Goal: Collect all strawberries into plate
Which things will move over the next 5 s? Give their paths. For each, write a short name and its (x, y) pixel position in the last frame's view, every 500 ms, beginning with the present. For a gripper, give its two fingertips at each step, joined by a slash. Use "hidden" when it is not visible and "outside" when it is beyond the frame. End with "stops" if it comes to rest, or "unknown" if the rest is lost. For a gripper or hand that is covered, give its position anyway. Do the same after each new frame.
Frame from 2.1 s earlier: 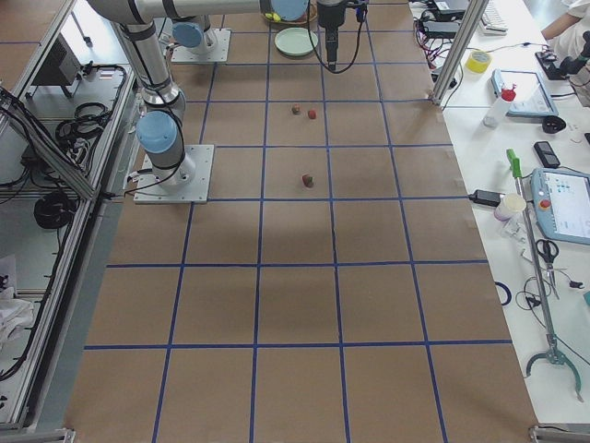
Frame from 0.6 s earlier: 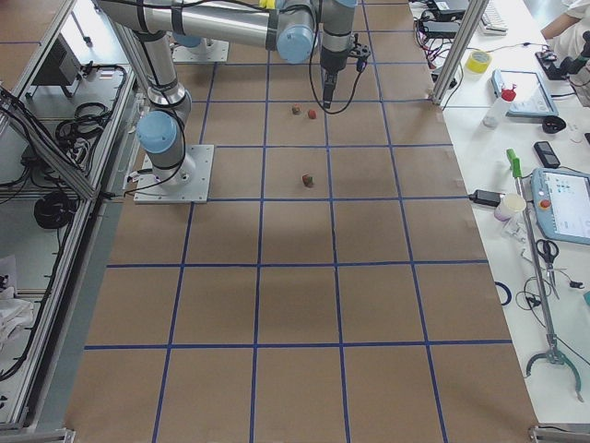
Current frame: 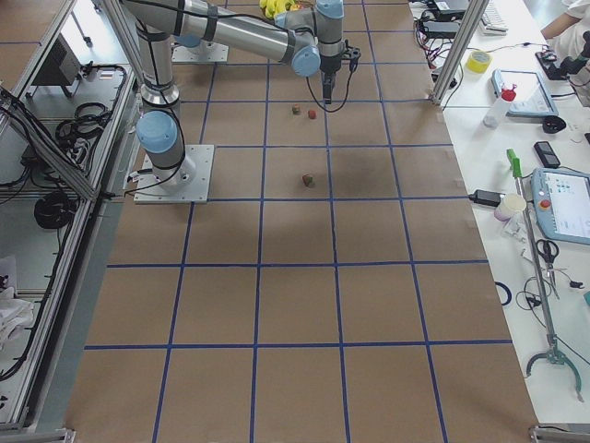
red strawberry: (312, 113) (312, 113) (312, 113) (312, 113) (312, 112) (315, 96) (310, 84) (301, 86) (294, 89) hidden hidden
robot's right gripper: (332, 87)/(328, 103) (327, 95)/(320, 109) (316, 103)/(310, 116) (315, 107)/(310, 118) (315, 112)/(312, 118) (321, 103)/(319, 108) (306, 78)/(306, 83) (295, 80)/(296, 85) (303, 72)/(307, 85) (304, 90)/(308, 105) (296, 105)/(300, 120)

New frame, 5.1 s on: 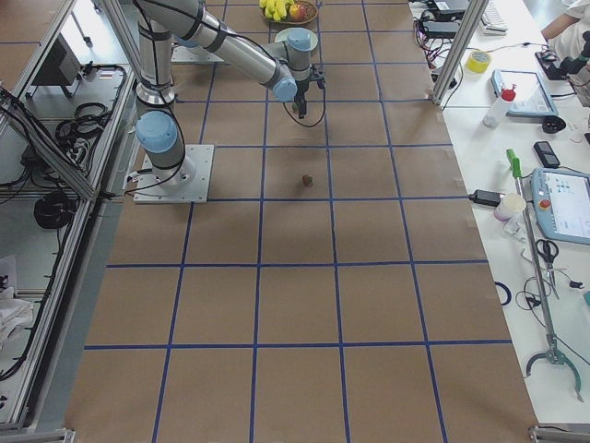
red strawberry: (296, 110) (293, 119) (285, 125) (283, 126) (283, 126) (283, 126) (284, 126) (287, 117) (297, 93) (303, 80) (304, 83)
robot's right gripper: (297, 103)/(301, 118) (298, 99)/(301, 115) (297, 104)/(301, 119) (296, 115)/(301, 128) (288, 125)/(290, 139) (286, 122)/(287, 136) (284, 123)/(284, 134) (286, 122)/(286, 128) (302, 90)/(302, 96) (303, 76)/(303, 82) (303, 76)/(302, 84)

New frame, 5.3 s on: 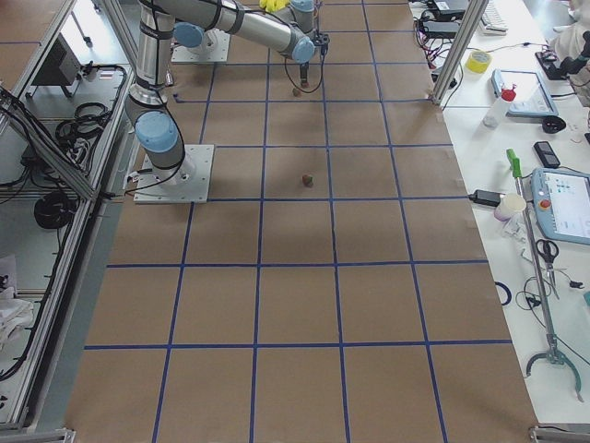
dark red strawberry: (308, 180) (308, 180) (308, 180) (308, 180) (308, 180) (308, 179) (309, 175) (309, 160) (309, 127) (309, 94) (310, 91)
robot's right gripper: (306, 69)/(305, 83) (318, 93)/(316, 108) (314, 142)/(309, 158) (312, 160)/(304, 177) (312, 166)/(305, 182) (310, 172)/(305, 184) (308, 177)/(305, 183) (314, 156)/(312, 162) (314, 102)/(312, 107) (311, 90)/(309, 95) (313, 86)/(310, 92)

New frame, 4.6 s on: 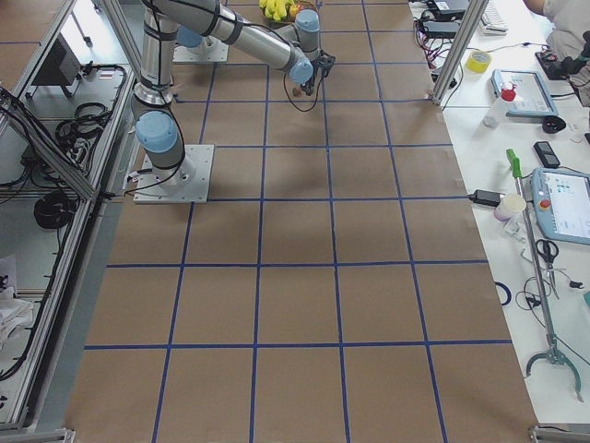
robot's left gripper: outside outside outside outside outside outside outside outside (312, 3)/(315, 15) (311, 24)/(312, 35) (308, 39)/(310, 49)
robot's right gripper: (312, 89)/(309, 94) (313, 86)/(310, 92) (315, 81)/(308, 93) (321, 79)/(314, 95) (333, 87)/(330, 105) (342, 49)/(341, 68) (339, 43)/(342, 62) stops

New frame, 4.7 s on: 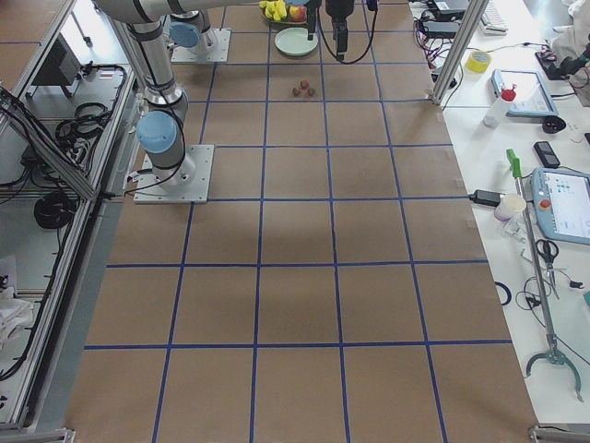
red strawberry: (304, 84) (304, 84) (304, 84) (304, 84) (304, 84) (304, 84) (306, 81) (317, 63) (317, 32) (306, 35) (295, 38)
robot's left gripper: (309, 29)/(311, 41) (308, 44)/(310, 55) (303, 59)/(308, 69) (299, 68)/(305, 79) (299, 74)/(306, 84) (299, 79)/(305, 87) (301, 82)/(304, 86) (317, 63)/(320, 66) (316, 32)/(318, 36) (301, 33)/(302, 36) (297, 34)/(298, 38)

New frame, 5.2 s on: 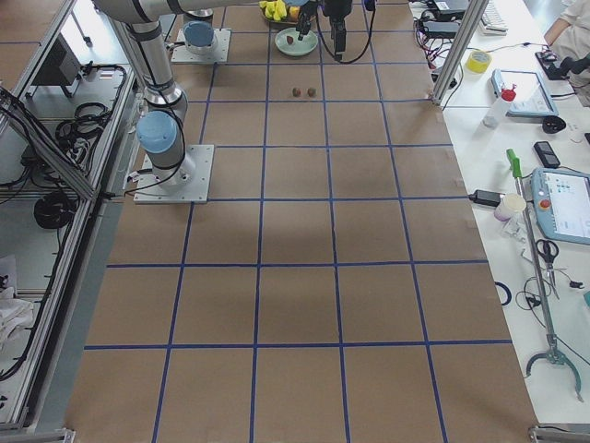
dark red strawberry: (311, 91) (311, 91) (311, 91) (311, 91) (311, 91) (314, 86) (316, 82) (318, 66) (316, 39) (304, 38) (297, 37)
robot's left gripper: (297, 33)/(299, 40) (311, 30)/(315, 39) (320, 43)/(322, 52) (318, 65)/(319, 74) (315, 82)/(314, 90) (312, 88)/(312, 94) (314, 89)/(314, 92) (321, 65)/(322, 69) (315, 34)/(315, 38) (299, 34)/(300, 38) (304, 27)/(306, 35)

